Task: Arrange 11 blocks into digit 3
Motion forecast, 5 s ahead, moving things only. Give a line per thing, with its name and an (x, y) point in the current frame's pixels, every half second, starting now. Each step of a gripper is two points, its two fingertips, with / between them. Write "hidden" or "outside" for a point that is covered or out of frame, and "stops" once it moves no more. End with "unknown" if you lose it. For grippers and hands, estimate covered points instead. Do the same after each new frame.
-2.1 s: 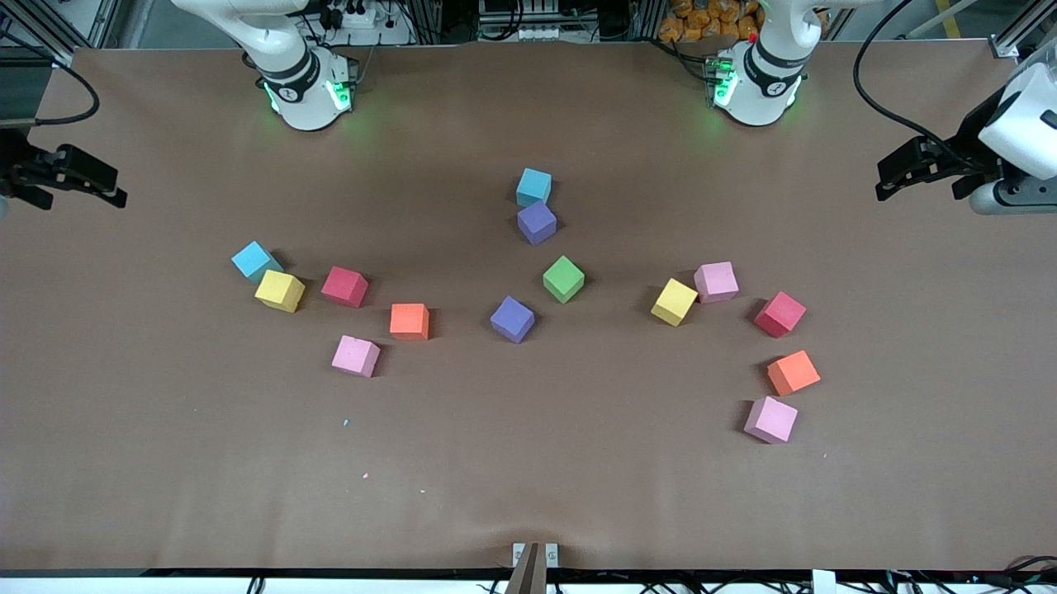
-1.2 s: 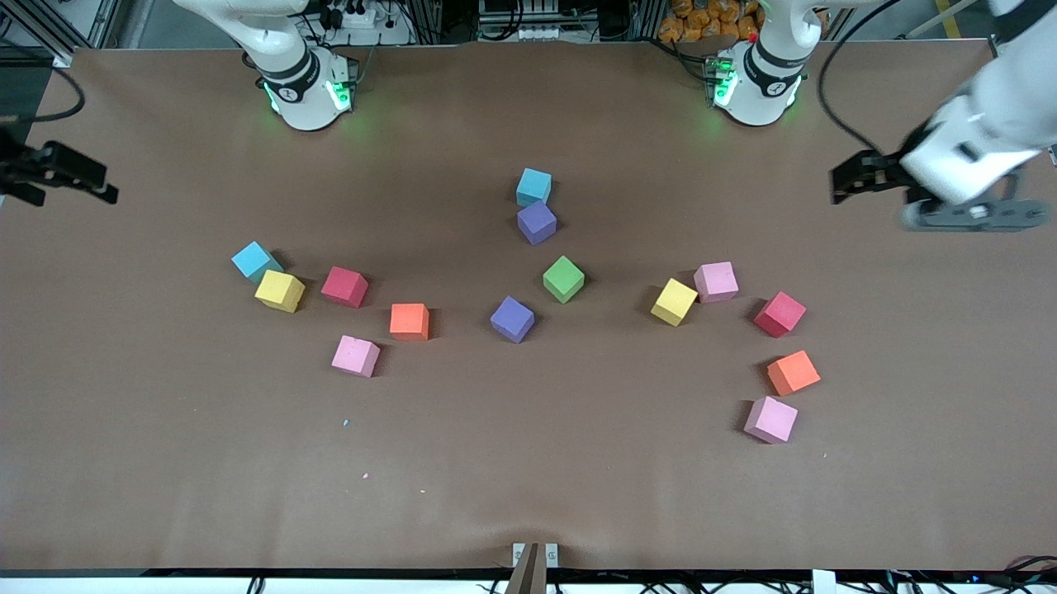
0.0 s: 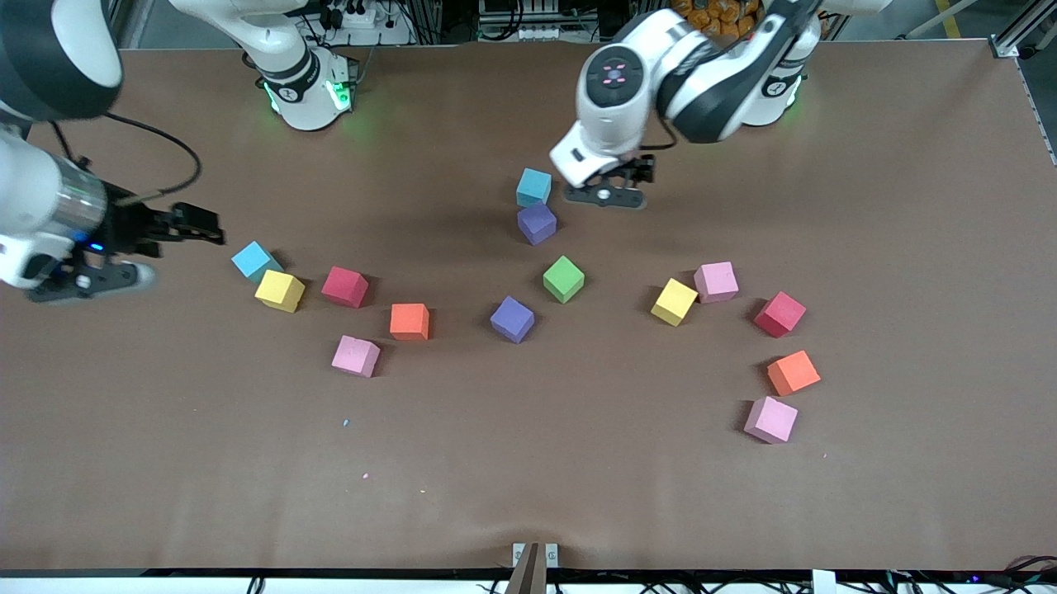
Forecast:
orange cube: (410, 322) (410, 322) (410, 322) (410, 322) (410, 322) (408, 322) (406, 323) (403, 322) (387, 309) (376, 286) (399, 261)
robot's left gripper: (584, 179)/(632, 184) (532, 165)/(575, 169) (518, 169)/(558, 174) (516, 173)/(555, 179) (519, 180)/(554, 185) (525, 188)/(549, 185) (522, 175)/(544, 173) (519, 169)/(541, 169) (518, 175)/(540, 175) (512, 177)/(547, 178) (514, 195)/(556, 193)
robot's right gripper: (164, 250)/(223, 238) (248, 296)/(296, 284) (305, 332)/(352, 317) (364, 324)/(410, 313) (383, 322)/(426, 314) (378, 329)/(421, 323) (380, 327)/(423, 323) (390, 329)/(417, 326) (367, 319)/(394, 306) (362, 302)/(381, 278) (390, 283)/(400, 256)

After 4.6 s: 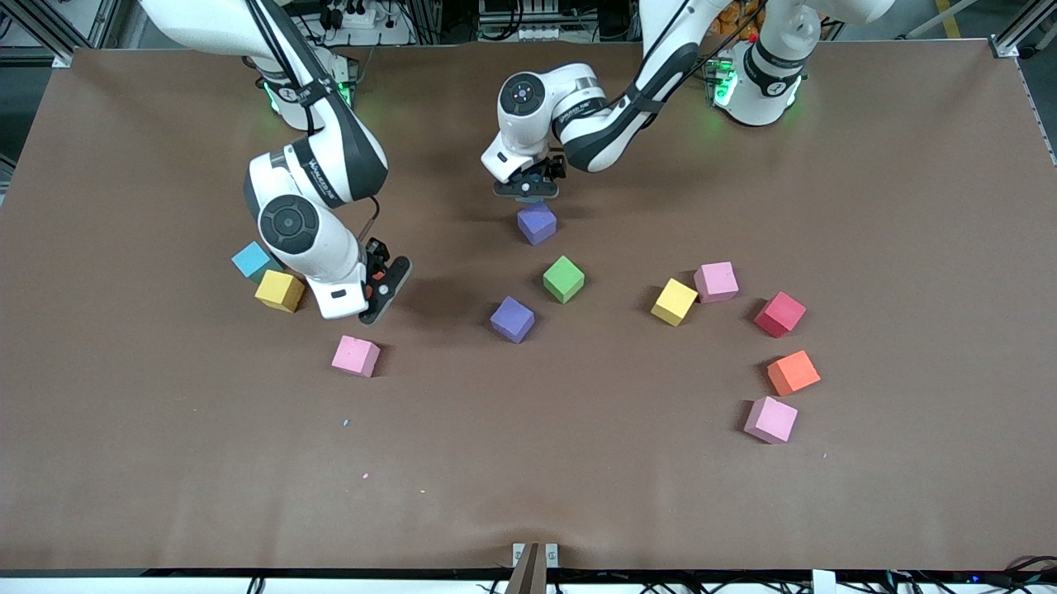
orange cube: (375, 282) (402, 257) (430, 232) (458, 203) (468, 185) (477, 175) (485, 175) (490, 179) (497, 181) stops
purple cube: (537, 223) (537, 223) (537, 223) hidden hidden (557, 236) (596, 254) (625, 264) (644, 270) (651, 268) (640, 254)
robot's left gripper: (510, 179)/(548, 179) (516, 198)/(557, 196) (525, 223)/(566, 215) (522, 233)/(561, 221) (528, 234)/(560, 222) (551, 247)/(574, 235) (598, 276)/(619, 261) (633, 287)/(653, 270) (651, 293)/(669, 274) (655, 288)/(672, 268) (640, 273)/(658, 253)
robot's right gripper: (362, 301)/(379, 276) (399, 278)/(408, 251) (434, 242)/(438, 216) (461, 214)/(462, 189) (469, 197)/(470, 173) (481, 184)/(483, 161) (487, 188)/(489, 165) (494, 189)/(496, 166) (499, 192)/(501, 170) (503, 195)/(505, 173) (504, 200)/(506, 168)

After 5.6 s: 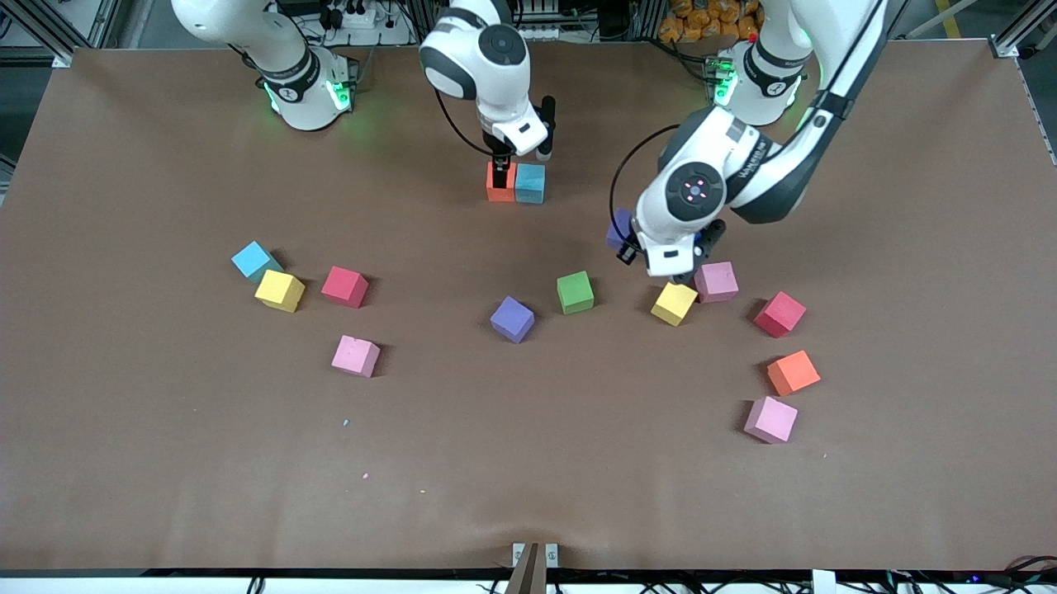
purple cube: (626, 231) (603, 219) (582, 210) (570, 202) (567, 197) (560, 190) stops
red cube: (345, 287) (345, 287) (345, 287) (345, 287) (345, 287) (345, 287) (350, 286) (355, 286) (391, 270) (427, 253) (455, 237)
robot's left gripper: (627, 248)/(643, 228) (608, 238)/(621, 218) (577, 223)/(589, 203) (573, 217)/(581, 196) (572, 209)/(578, 189) (564, 203)/(571, 183) (564, 199)/(571, 178) (563, 199)/(570, 179) (562, 199)/(569, 180) (555, 206)/(568, 171) (575, 217)/(590, 179)
robot's right gripper: (500, 185)/(503, 149) (455, 222)/(469, 185) (369, 312)/(393, 272) (329, 325)/(353, 286) (329, 307)/(349, 270) (332, 303)/(352, 266) (336, 304)/(355, 268) (344, 299)/(356, 277) (385, 279)/(401, 261) (414, 259)/(435, 246) (445, 238)/(469, 232)

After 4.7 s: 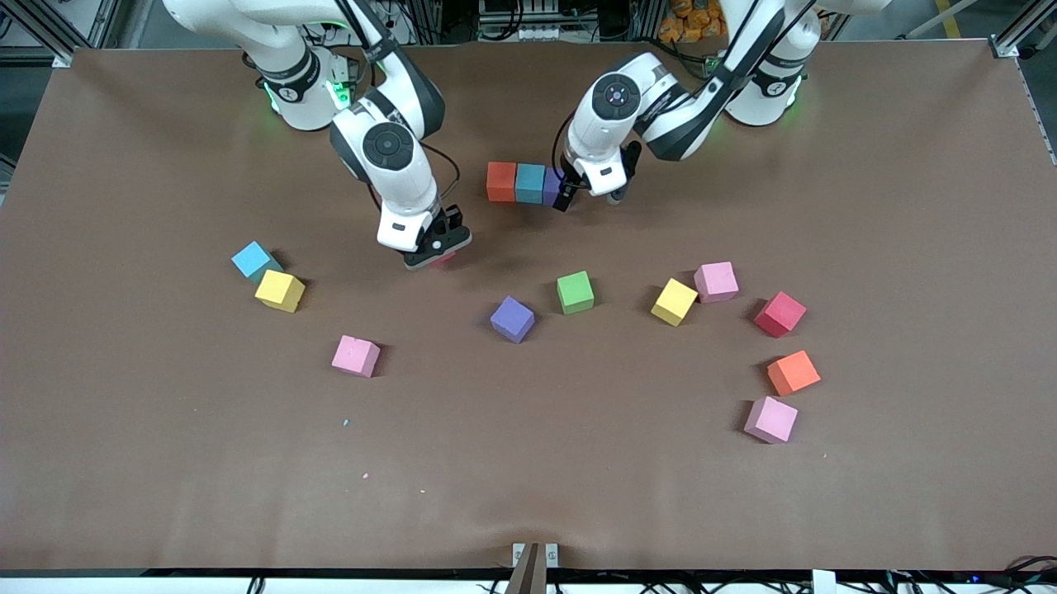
red cube: (436, 249) (465, 231) (488, 216) (492, 216) (496, 213) hidden hidden hidden (502, 206) stops
robot's left gripper: (559, 205)/(573, 169) (585, 235)/(601, 196) (620, 297)/(642, 257) (632, 317)/(663, 282) (622, 310)/(660, 280) (598, 297)/(637, 273) (577, 289)/(617, 269) (562, 289)/(603, 272) (556, 293)/(596, 276) (557, 299)/(596, 282) (561, 297)/(590, 284)
robot's right gripper: (423, 253)/(446, 242) (454, 231)/(478, 227) (477, 221)/(500, 220) (482, 223)/(505, 224) (485, 218)/(508, 219) (489, 212)/(512, 212) (489, 212)/(512, 212) (487, 211)/(515, 212) (483, 213)/(524, 214) (445, 247)/(488, 250) (374, 297)/(420, 302)

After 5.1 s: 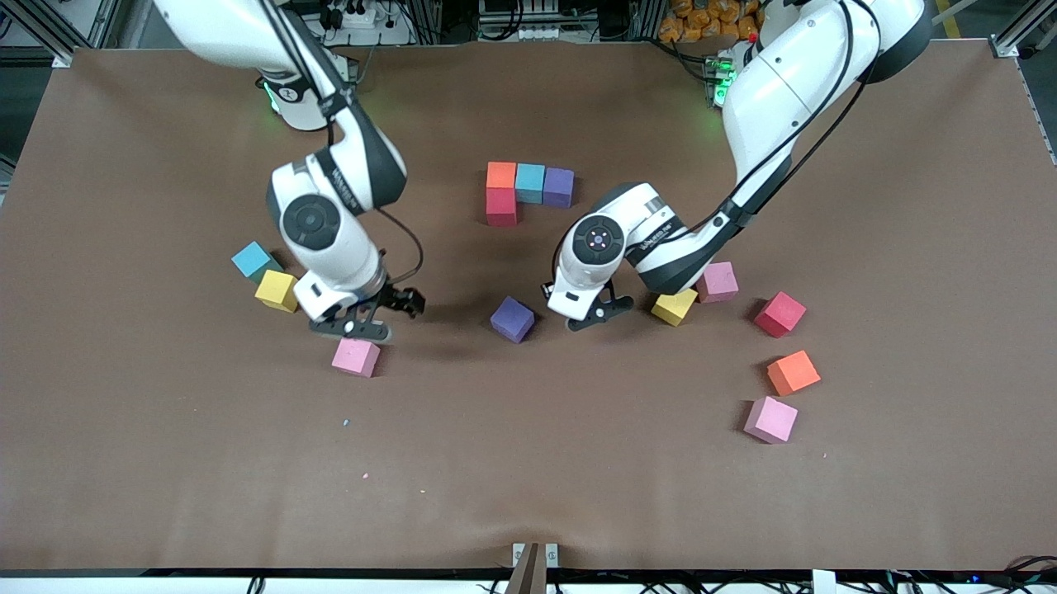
pink cube: (355, 356) (355, 356) (355, 356) (355, 356) (354, 356) (357, 356) (371, 347) (369, 338) (366, 334) stops
robot's left gripper: (560, 294)/(585, 284) (527, 268)/(551, 261) (497, 246)/(522, 244) (494, 246)/(519, 245) (487, 246)/(512, 245) (485, 242)/(509, 240) (483, 240)/(508, 238) (488, 238)/(512, 236) (486, 233)/(510, 231) (485, 231)/(509, 230) (474, 233)/(515, 230)
robot's right gripper: (364, 309)/(410, 315) (320, 345)/(365, 349) (328, 353)/(373, 356) (330, 358)/(373, 361) (333, 359)/(365, 361) (339, 359)/(365, 361) (353, 351)/(381, 349) (352, 342)/(380, 332) stops

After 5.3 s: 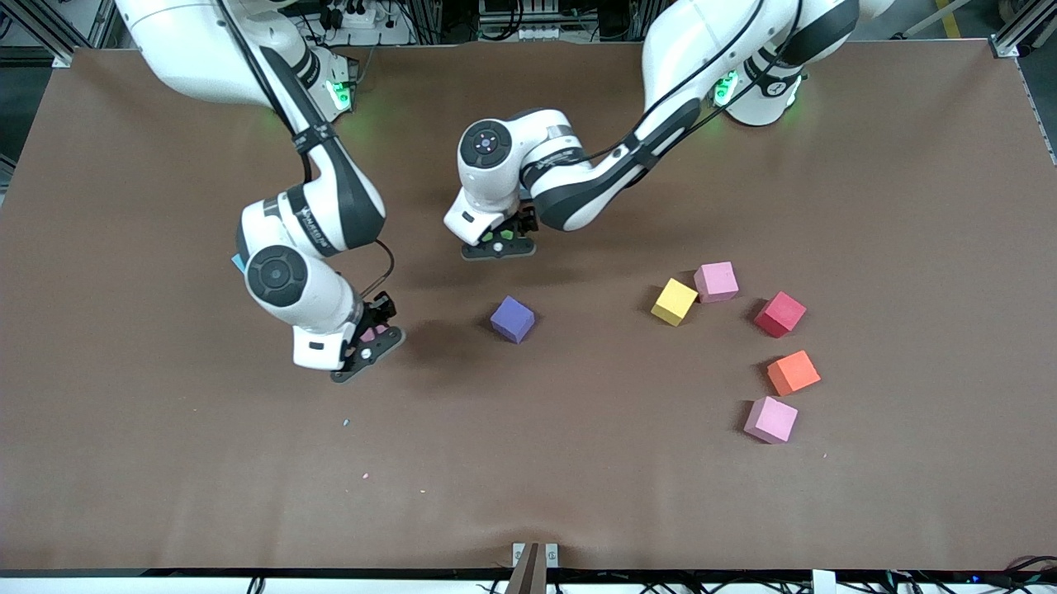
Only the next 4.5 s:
pink cube: (372, 328) (432, 304) (474, 280) (510, 248) (528, 232) (537, 226) (533, 231) stops
robot's left gripper: (476, 239)/(519, 235) (526, 299)/(569, 284) (576, 345)/(615, 322) (588, 355)/(626, 330) (614, 363)/(651, 335) (641, 340)/(679, 312) (659, 330)/(695, 302) (653, 317)/(685, 287) (659, 312)/(689, 282) (662, 314)/(692, 284)
robot's right gripper: (360, 343)/(384, 325) (416, 326)/(438, 305) (443, 309)/(460, 285) (508, 260)/(516, 235) (537, 241)/(536, 217) (542, 238)/(540, 216) (534, 245)/(533, 223) stops

